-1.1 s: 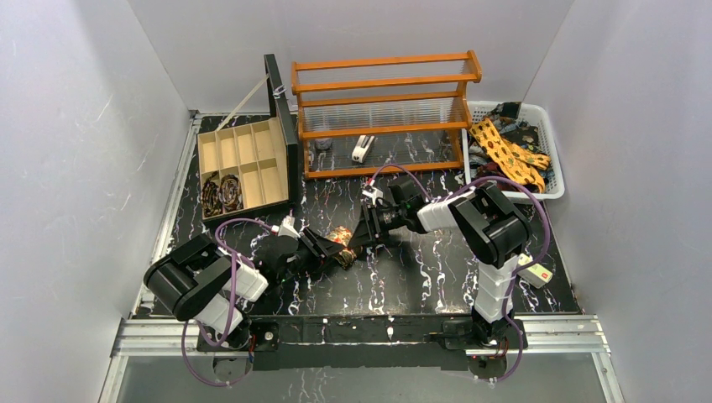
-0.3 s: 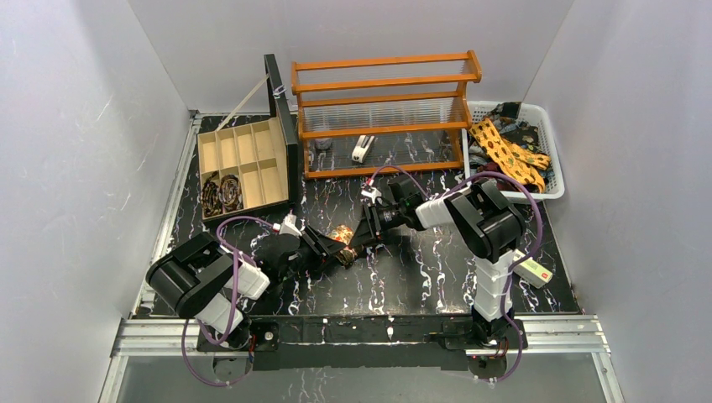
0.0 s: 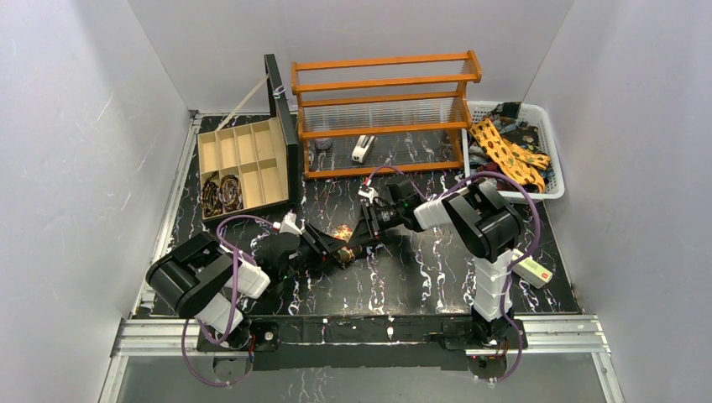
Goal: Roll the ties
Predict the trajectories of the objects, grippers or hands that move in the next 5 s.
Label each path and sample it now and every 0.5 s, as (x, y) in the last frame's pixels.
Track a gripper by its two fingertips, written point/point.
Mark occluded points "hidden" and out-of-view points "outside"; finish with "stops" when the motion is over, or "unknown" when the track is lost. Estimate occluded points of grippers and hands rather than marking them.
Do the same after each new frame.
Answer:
rolled orange patterned tie: (344, 245) (343, 246) (335, 237) (296, 224) (263, 208) (252, 195) (248, 186) stops
robot's left gripper: (339, 252)/(345, 243) (339, 251)/(342, 247) (332, 241)/(336, 238) (290, 230)/(296, 227) (255, 210)/(262, 207) (247, 182)/(254, 180) (244, 183)/(250, 181) (245, 182)/(251, 181) (246, 185)/(252, 184) (250, 191)/(256, 189) (246, 191)/(258, 189)
robot's right gripper: (347, 246)/(350, 248) (346, 246)/(351, 248) (357, 227)/(364, 229) (363, 230)/(373, 232) (364, 232)/(376, 235) (366, 235)/(377, 237) (366, 238)/(377, 239) stops

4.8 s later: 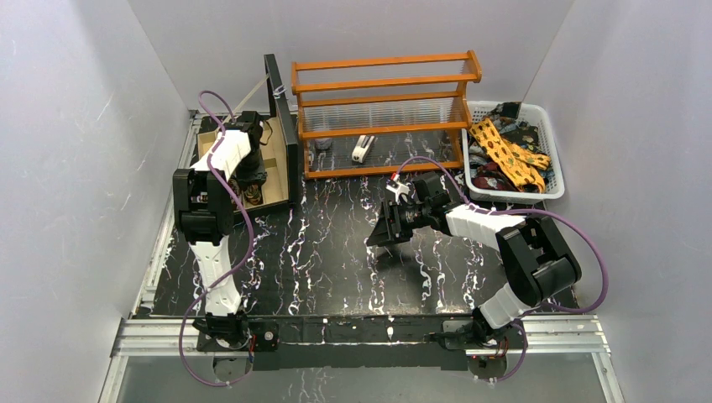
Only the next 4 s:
robot's left gripper: (249, 191)/(256, 189) (243, 189)/(259, 186) (246, 186)/(255, 184) (250, 187)/(257, 185) (240, 176)/(260, 172) (214, 180)/(246, 166) (228, 222)/(256, 204) (229, 235)/(258, 218) (218, 215)/(250, 199)
robot's right gripper: (367, 243)/(378, 244) (367, 243)/(378, 244) (367, 244)/(378, 245) (367, 244)/(378, 246) (367, 245)/(378, 247) (368, 225)/(388, 223) (377, 192)/(402, 195) (384, 176)/(412, 177) (406, 168)/(438, 170)

